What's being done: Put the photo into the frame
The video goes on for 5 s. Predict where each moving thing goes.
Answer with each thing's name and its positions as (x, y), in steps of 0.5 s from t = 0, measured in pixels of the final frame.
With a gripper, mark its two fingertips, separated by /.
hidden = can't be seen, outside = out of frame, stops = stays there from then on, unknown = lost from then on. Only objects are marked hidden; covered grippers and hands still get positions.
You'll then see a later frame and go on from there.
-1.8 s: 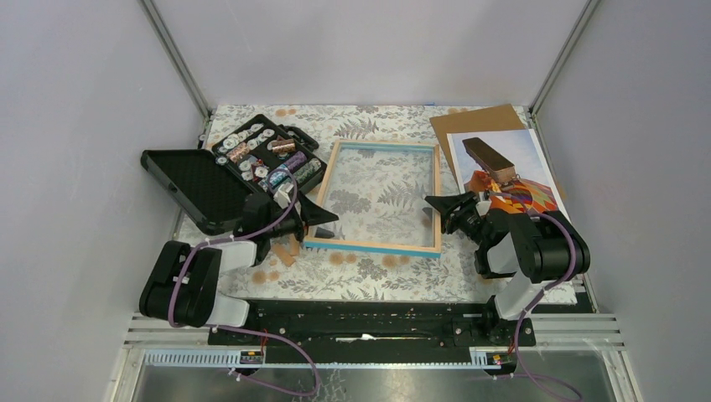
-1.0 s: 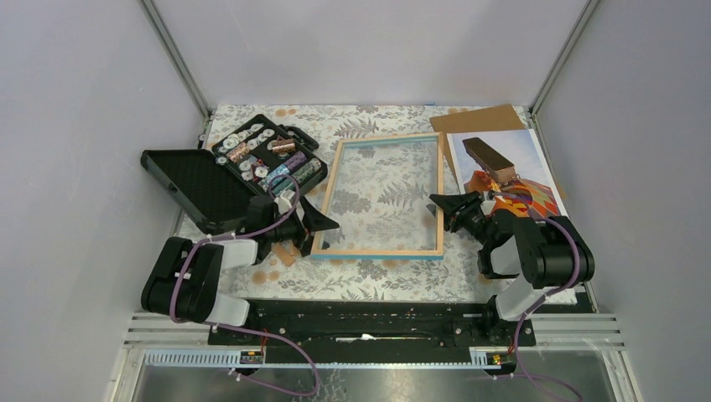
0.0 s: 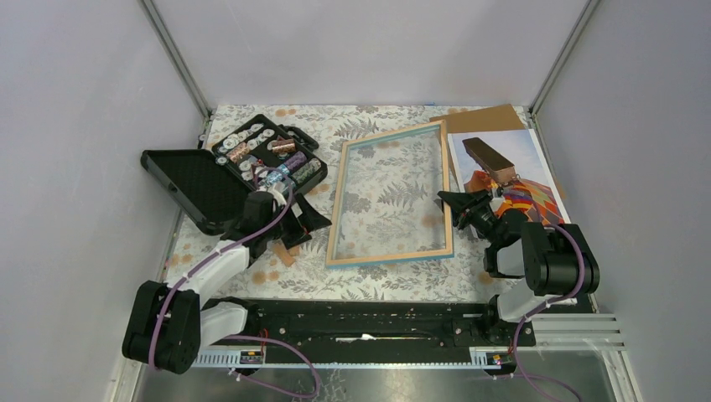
wooden picture frame with blue edge: (390, 195) (390, 194) (390, 194) (391, 194) (392, 194) (393, 194) (398, 191) (404, 190) (410, 188) (414, 187) (417, 187)
robot's left gripper: (311, 236)/(330, 221) (320, 232)/(340, 218) (329, 225)/(352, 215) (329, 225)/(352, 215) (333, 225)/(356, 216) (340, 226)/(361, 216) (345, 224)/(365, 214) (350, 220)/(367, 209) (358, 218)/(373, 207) (364, 222)/(378, 211) (366, 224)/(379, 212)
robot's right gripper: (439, 191)/(437, 198) (440, 190)/(437, 196) (440, 190)/(437, 196) (439, 189)/(437, 195) (439, 190)/(437, 195) (440, 188)/(437, 194) (442, 186)/(439, 193) (444, 186)/(441, 194) (445, 185)/(444, 195) (449, 175)/(442, 186) (450, 174)/(443, 184)

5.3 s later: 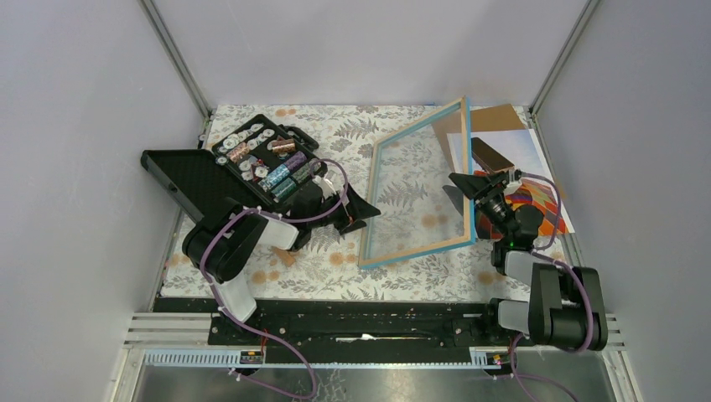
wooden picture frame with blue edge: (417, 187) (418, 184) (415, 185) (407, 201) (404, 207) (397, 209) (389, 210) stops
robot's left gripper: (367, 224)/(381, 212) (370, 222)/(387, 211) (371, 222)/(390, 213) (364, 236)/(385, 229) (331, 214)/(356, 209) (324, 237)/(350, 230) (322, 254)/(346, 245) (311, 222)/(339, 216) (308, 190)/(338, 188) (307, 201)/(337, 200) (313, 178)/(343, 175)
robot's right gripper: (450, 174)/(444, 186) (451, 172)/(451, 184) (451, 173)/(451, 184) (433, 218)/(443, 235) (445, 222)/(466, 238) (437, 221)/(461, 234) (426, 219)/(445, 228) (424, 215)/(449, 223) (427, 222)/(446, 228) (437, 235)/(443, 237) (437, 233)/(442, 235)

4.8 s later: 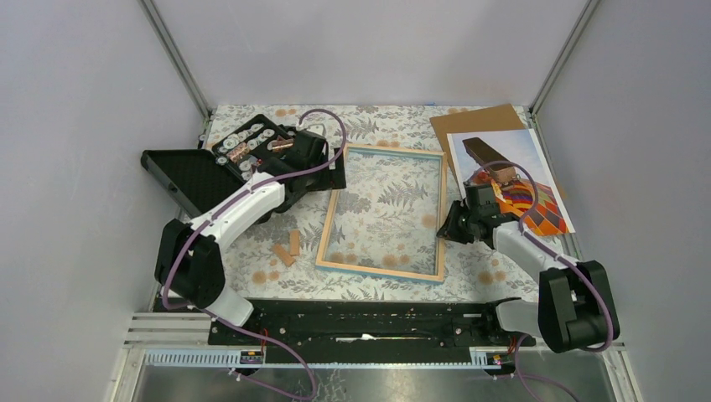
hot-air balloon photo: (507, 181) (507, 181) (507, 181) (507, 181) (507, 181) (508, 180) (497, 150) (433, 148) (406, 164) (390, 190) (402, 204)
robot's left gripper: (313, 184)/(343, 182) (312, 176)/(343, 174) (321, 170)/(351, 170) (320, 160)/(350, 161) (319, 160)/(348, 161) (319, 160)/(348, 161) (317, 160)/(347, 161) (303, 159)/(334, 158) (289, 154)/(321, 150) stops
robot's right gripper: (438, 234)/(443, 236) (435, 233)/(441, 235) (430, 210)/(457, 220) (465, 201)/(492, 216) (463, 219)/(483, 215) (478, 224)/(482, 222) (485, 205)/(485, 205) (399, 174)/(399, 174) (413, 187)/(413, 187) (411, 230)/(411, 230) (442, 248)/(442, 248)

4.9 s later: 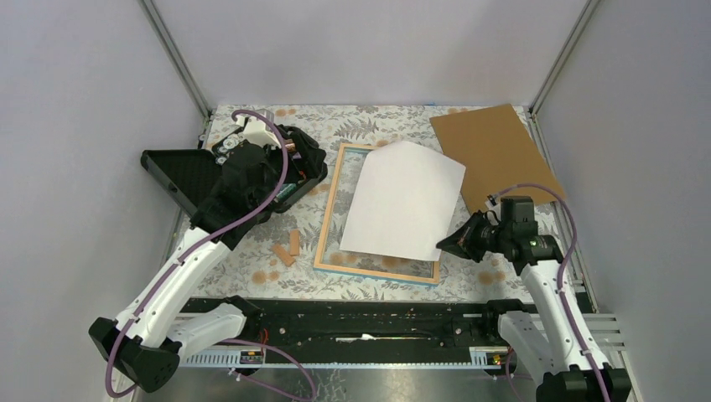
hot-air balloon photo: (401, 201) (406, 215) (398, 216) (384, 209) stops
robot's left gripper: (291, 155)/(323, 151) (294, 156)/(325, 152) (295, 156)/(326, 152) (295, 157)/(327, 153) (296, 157)/(328, 153) (296, 157)/(327, 153) (307, 161)/(338, 160) (337, 179)/(367, 183) (352, 191)/(383, 200) stops
robot's right gripper: (438, 245)/(438, 245) (450, 269)/(450, 269) (438, 251)/(438, 251) (419, 245)/(419, 245) (413, 244)/(414, 244) (422, 237)/(449, 247) (461, 203)/(485, 221) (467, 177)/(489, 194) (461, 187)/(479, 208) (539, 191)/(547, 220) (557, 202)/(561, 230)

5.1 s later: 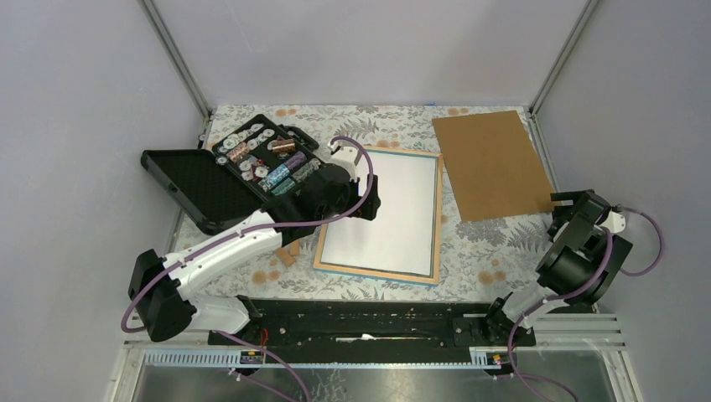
brown backing board: (492, 164) (492, 164) (488, 152) (488, 140) (495, 132) (467, 144) (453, 159) (457, 182) (461, 206) (466, 217) (472, 214)
robot's left gripper: (347, 193)/(379, 201) (346, 195)/(378, 203) (346, 195)/(378, 203) (346, 194)/(378, 202) (338, 186)/(370, 191) (321, 171)/(353, 169) (313, 165)/(338, 154) (336, 191)/(353, 177) (374, 223)/(397, 218) (397, 228)/(410, 224) (413, 224)/(413, 224)
robot's right gripper: (559, 196)/(562, 225) (557, 190)/(560, 216) (553, 187)/(554, 192) (552, 171)/(552, 171) (548, 130)/(548, 130) (502, 139)/(502, 139) (414, 166)/(414, 166) (404, 158)/(414, 157) (476, 194)/(496, 214) (482, 210)/(503, 231) (481, 202)/(501, 222)

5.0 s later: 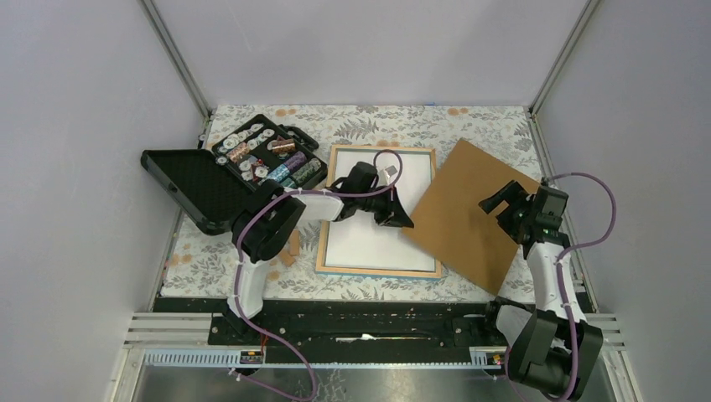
brown backing board: (472, 214) (456, 188) (468, 203) (477, 219) (478, 224) (478, 229) (478, 232) (453, 182) (414, 178) (389, 193) (382, 199)
robot's left gripper: (413, 225)/(413, 225) (415, 181)/(416, 181) (425, 189)/(425, 189) (443, 214)/(444, 214) (444, 218)/(444, 218) (457, 220)/(457, 221) (441, 210)/(473, 240) (326, 124)/(367, 138) (288, 132)/(330, 139) (295, 140)/(333, 146) (295, 140)/(332, 143)
robot's right gripper: (481, 203)/(501, 222) (486, 176)/(509, 193) (482, 134)/(505, 156) (506, 141)/(541, 161) (507, 165)/(537, 184) (515, 168)/(525, 176) (528, 178)/(528, 178) (502, 130)/(502, 130) (438, 134)/(438, 134) (422, 145)/(422, 145) (416, 160)/(416, 160)

